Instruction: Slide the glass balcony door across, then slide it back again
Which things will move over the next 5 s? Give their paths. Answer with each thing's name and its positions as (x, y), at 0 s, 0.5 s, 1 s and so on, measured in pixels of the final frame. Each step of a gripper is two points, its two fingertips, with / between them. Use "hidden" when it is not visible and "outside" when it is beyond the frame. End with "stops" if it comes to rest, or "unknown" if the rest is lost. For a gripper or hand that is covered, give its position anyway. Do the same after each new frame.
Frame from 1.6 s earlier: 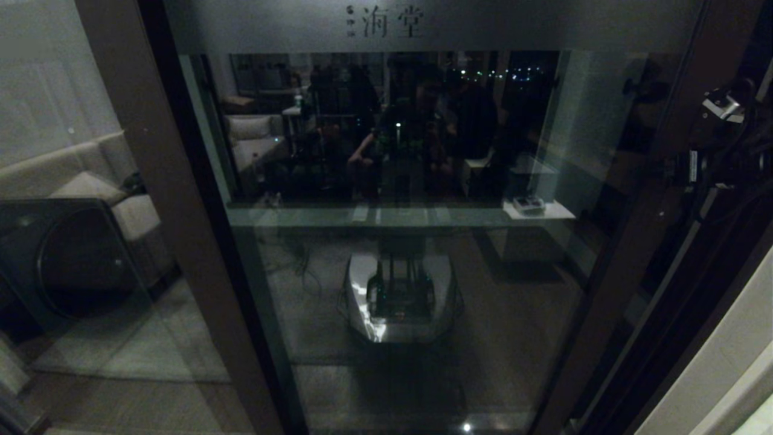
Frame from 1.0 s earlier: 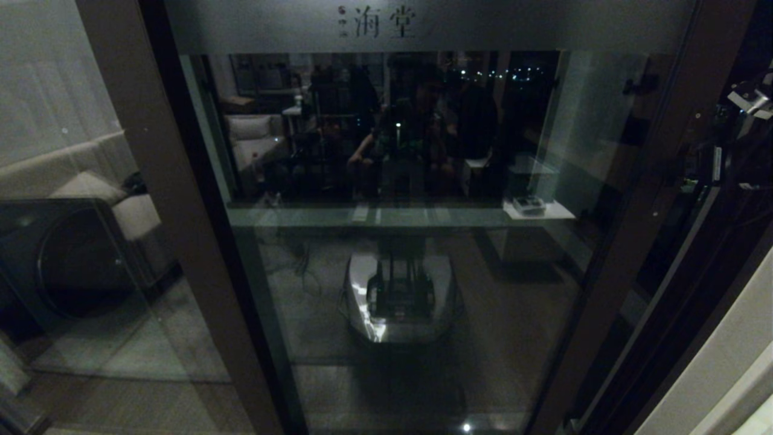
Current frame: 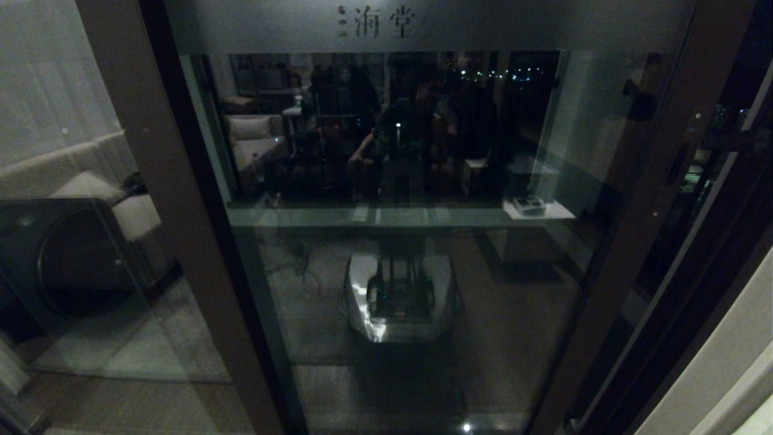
sliding glass door: (406, 211) (406, 211) (406, 211) (406, 211) (404, 212) (391, 213) (380, 213) (370, 212) (360, 212) (354, 211) (349, 211)
robot's right gripper: (710, 134)/(711, 134) (755, 117)/(757, 117) (712, 129)/(714, 129) (674, 137)/(675, 137) (648, 139)/(649, 139) (619, 140)/(620, 140) (605, 141)/(607, 141) (602, 142)/(604, 142) (599, 143)/(601, 143) (604, 140)/(605, 141) (602, 136)/(603, 137)

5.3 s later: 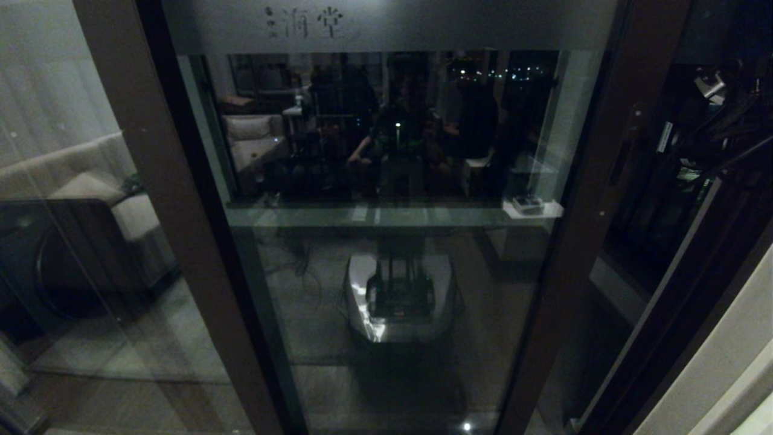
sliding glass door: (347, 211) (336, 211) (328, 211) (324, 211) (324, 211) (324, 211) (324, 211) (315, 211) (294, 211) (280, 211) (271, 211)
robot's right gripper: (598, 136)/(599, 136) (585, 137)/(586, 137) (580, 138)/(582, 138) (574, 138)/(576, 138) (571, 138)/(573, 139) (571, 139)/(573, 140) (571, 139)/(572, 140) (557, 138)/(558, 138) (539, 136)/(540, 136) (534, 135)/(536, 135) (522, 127)/(524, 127)

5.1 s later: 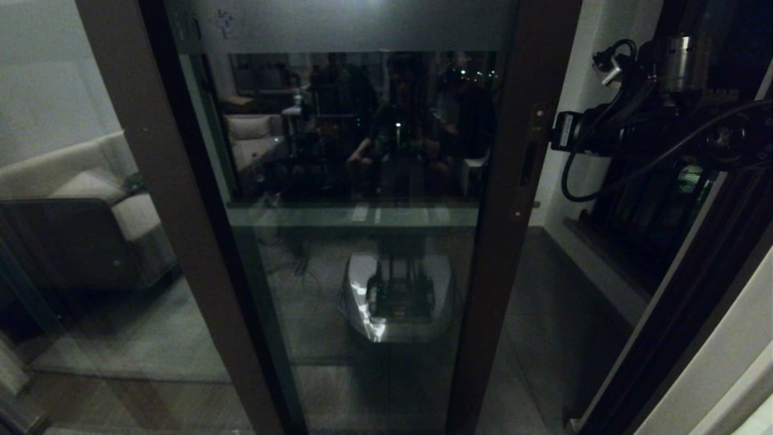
sliding glass door: (268, 211) (264, 211) (252, 211) (238, 212) (223, 212) (211, 213) (207, 213) (199, 213) (189, 213) (180, 213) (174, 213)
robot's right gripper: (518, 126)/(520, 126) (506, 126)/(507, 126) (487, 131)/(488, 131) (474, 132)/(475, 132) (464, 135)/(466, 135) (447, 136)/(449, 136) (432, 138)/(433, 138) (423, 138)/(424, 138) (410, 143)/(412, 143) (397, 149)/(399, 149) (402, 150)/(404, 150)

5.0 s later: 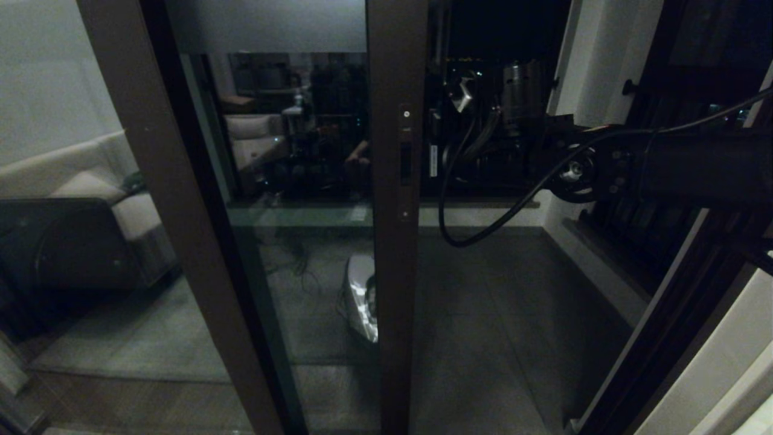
robot's left gripper: outside outside outside outside outside outside outside (66, 234)/(68, 235) (310, 127)/(311, 127) (408, 122)/(410, 122) (454, 141)/(456, 141)
robot's right gripper: (402, 150)/(404, 150) (484, 151)/(486, 151) outside outside outside outside outside stops

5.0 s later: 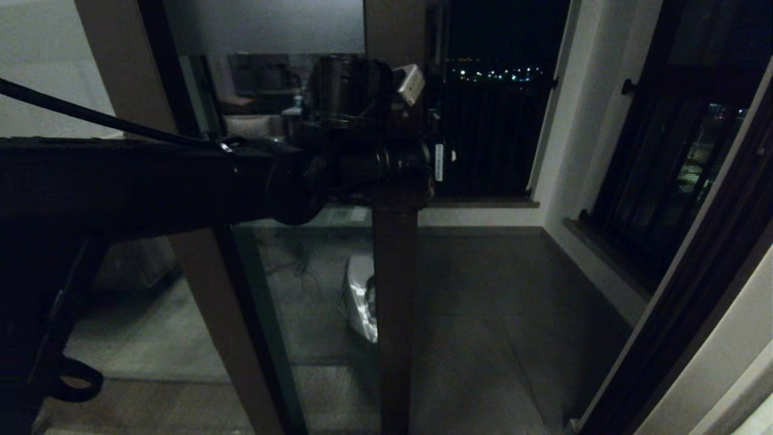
sliding glass door: (174, 213) (174, 213) (174, 213) (174, 213) (174, 213) (173, 213) (172, 213) (171, 213) (167, 213) (161, 214) (154, 214)
robot's left gripper: (454, 141)/(456, 141) (454, 146)/(456, 146) (458, 150)/(460, 150) (444, 151)/(446, 151) (433, 153)/(435, 153) (428, 152)/(430, 152) (421, 150)/(423, 150) (415, 150)/(417, 150) (405, 148)/(407, 148) (398, 147)/(400, 147) (389, 148)/(390, 149)

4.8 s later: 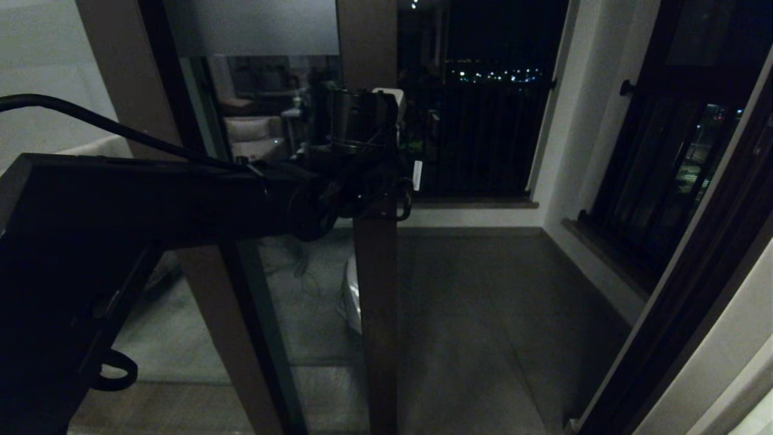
sliding glass door: (157, 214) (150, 215) (144, 215) (140, 216) (134, 216) (123, 216) (110, 214) (104, 214) (101, 214) (94, 214) (89, 214)
robot's left gripper: (395, 149)/(396, 149) (382, 149)/(384, 150) (372, 147)/(373, 147) (360, 146)/(362, 146) (352, 145)/(354, 146) (341, 145)/(343, 145) (337, 146)/(338, 146) (326, 148)/(328, 148) (313, 148)/(315, 148) (306, 146)/(307, 146) (302, 144)/(303, 144)

